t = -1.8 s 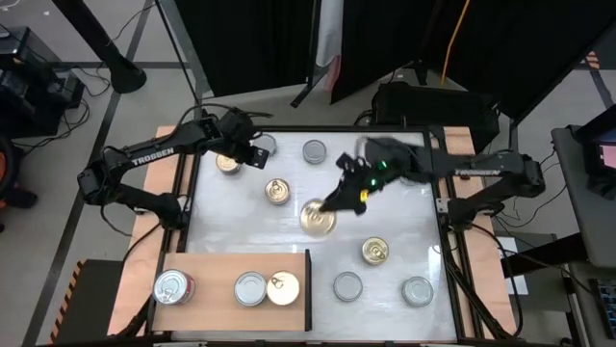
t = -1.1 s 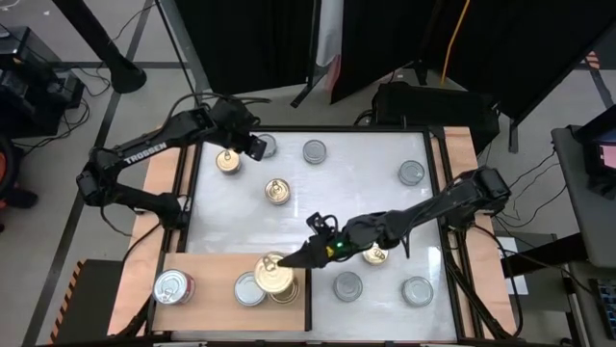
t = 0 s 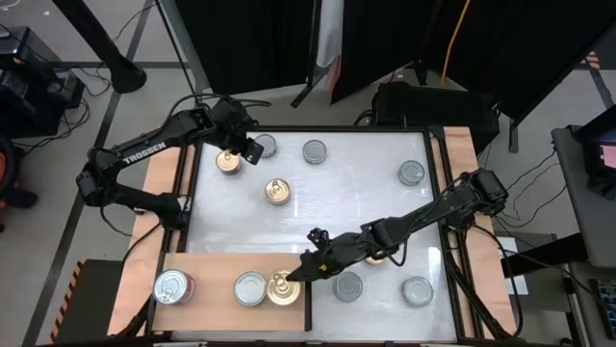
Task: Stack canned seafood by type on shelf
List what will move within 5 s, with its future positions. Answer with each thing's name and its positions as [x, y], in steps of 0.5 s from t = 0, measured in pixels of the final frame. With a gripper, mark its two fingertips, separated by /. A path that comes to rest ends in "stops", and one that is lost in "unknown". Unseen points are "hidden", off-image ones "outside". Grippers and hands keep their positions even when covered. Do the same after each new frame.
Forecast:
robot's left gripper: [258, 150]/[258, 151] [258, 150]/[258, 151] [258, 150]/[259, 151] [265, 166]/[265, 167] [262, 165]/[262, 165] [253, 165]/[253, 165] [258, 153]/[259, 153] [262, 152]/[263, 152] [261, 151]/[261, 151] [260, 153]/[261, 153] [257, 154]/[257, 154]
robot's right gripper: [287, 280]/[293, 279] [285, 280]/[296, 280] [290, 279]/[303, 279] [290, 277]/[304, 276] [304, 248]/[313, 246] [350, 198]/[357, 196] [359, 162]/[360, 161] [361, 153]/[362, 153] stops

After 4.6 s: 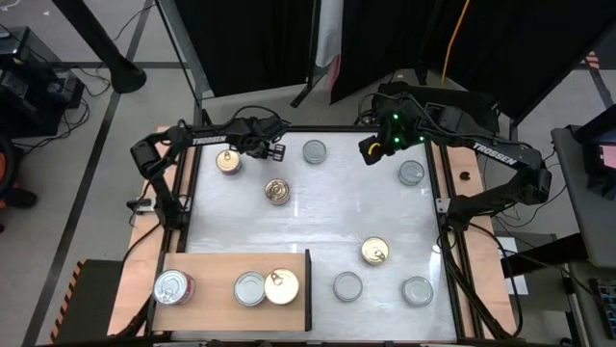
teal can with silver lid: [411, 173] [411, 173] [411, 173] hidden hidden [411, 173] [413, 172] [418, 174] [419, 175] [419, 175] [421, 181]
robot's left gripper: [260, 151]/[261, 151] [256, 154]/[257, 155] [255, 155]/[256, 155] [263, 160]/[263, 160] [273, 174]/[274, 174] [279, 195]/[279, 195] stops
robot's right gripper: [360, 152]/[360, 151] [359, 151]/[360, 151] [359, 151]/[360, 151] [368, 188]/[368, 188] [396, 196]/[397, 196] [408, 179]/[408, 179] [410, 180]/[410, 180] [397, 192]/[397, 192] [413, 183]/[413, 184] stops

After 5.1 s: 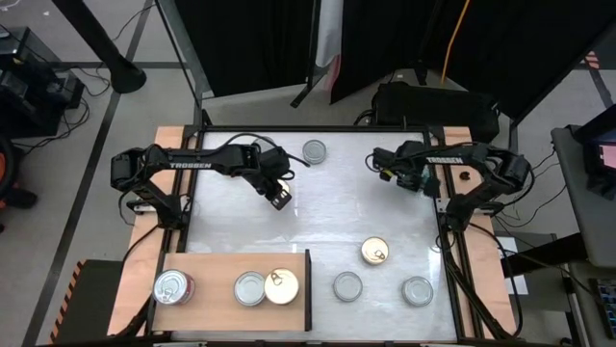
teal can with silver lid: [422, 182] [422, 185] [422, 187] [424, 188] [424, 188] [421, 188] [386, 180] [343, 166] [301, 151] [265, 175] [231, 209]
robot's left gripper: [279, 196]/[279, 196] [277, 191]/[278, 191] [278, 191]/[279, 191] [279, 189]/[279, 190] [277, 185]/[277, 186] [267, 186]/[268, 186] [269, 196]/[270, 197] [290, 164]/[292, 165] [287, 141]/[282, 134] [285, 154]/[284, 149] [275, 158]/[273, 156]
robot's right gripper: [411, 187]/[411, 187] [404, 192]/[404, 192] [391, 169]/[397, 165] [411, 181]/[427, 167] [419, 195]/[433, 182] [421, 192]/[427, 188] [396, 192]/[402, 189] [320, 143]/[322, 144] [295, 148]/[296, 149] [291, 152]/[292, 153] [299, 155]/[300, 154]

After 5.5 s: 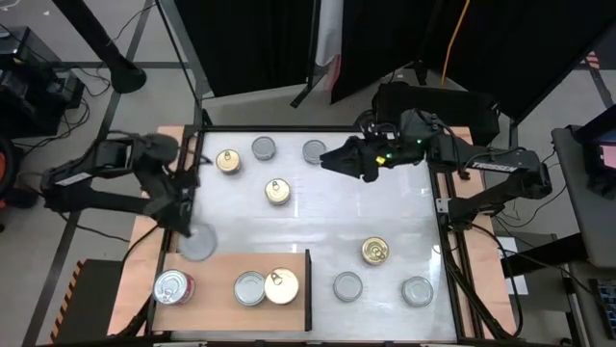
teal can with silver lid: [197, 242] [198, 269] [207, 282] [214, 291] stops
robot's left gripper: [195, 234]/[192, 236] [195, 260]/[193, 265] [208, 279]/[205, 285] [214, 278]/[211, 287] [207, 260]/[204, 277] [241, 198]/[248, 213] [254, 164]/[262, 173] [253, 155]/[260, 165] [251, 152]/[258, 162] stops
robot's right gripper: [321, 166]/[319, 159] [316, 163]/[316, 157] [316, 163]/[316, 158] [316, 162]/[316, 158] [315, 145]/[318, 147] [321, 133]/[328, 134] [324, 151]/[324, 151] [325, 149]/[325, 149] [329, 163]/[329, 163] [320, 150]/[320, 150] [321, 155]/[321, 155]

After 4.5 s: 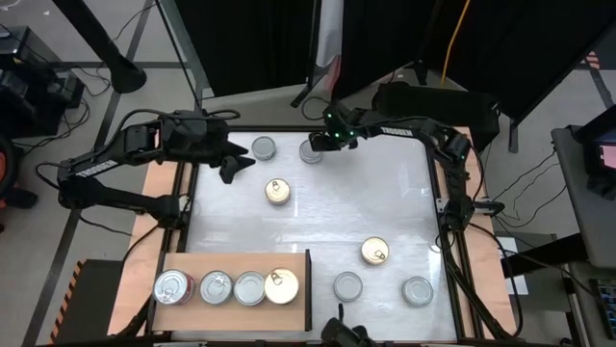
plain silver can: [311, 151] [312, 151] [317, 157] [320, 159] [323, 159] [324, 160] [324, 160] hidden [301, 176] [228, 234] [226, 273]
robot's left gripper: [248, 151]/[255, 161] [248, 152]/[255, 161] [248, 152]/[255, 161] [248, 151]/[255, 161] [269, 148]/[278, 157] [305, 151]/[320, 157] [315, 150]/[333, 158] [319, 156]/[328, 161] [297, 170]/[300, 176] [218, 227]/[213, 232] [227, 263]/[221, 270]
robot's right gripper: [320, 150]/[320, 150] [321, 155]/[321, 155] [327, 164]/[327, 164] [339, 172]/[339, 172] [348, 149]/[350, 147] [363, 138]/[369, 135] [367, 144]/[374, 139] [367, 143]/[374, 138] [366, 144]/[373, 139] [350, 160]/[356, 158] [325, 179]/[329, 177]

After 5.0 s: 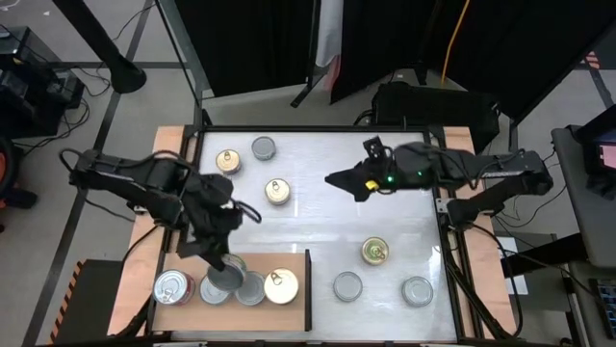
plain silver can: [226, 273] [246, 285] stops
robot's left gripper: [227, 263]/[221, 270] [244, 277]/[240, 284] [249, 274]/[246, 282] [250, 272]/[246, 281] [255, 268]/[251, 281] [242, 223]/[242, 237] [243, 207]/[245, 221] [241, 217]/[241, 230] [238, 222]/[238, 234] stops
robot's right gripper: [325, 179]/[329, 177] [327, 187]/[330, 183] [328, 194]/[331, 190] [329, 197]/[332, 192] [331, 193]/[335, 189] [358, 242]/[365, 238] [356, 294]/[356, 293] [352, 301]/[352, 301] [357, 300]/[357, 300] [363, 302]/[363, 302] [366, 306]/[366, 306]

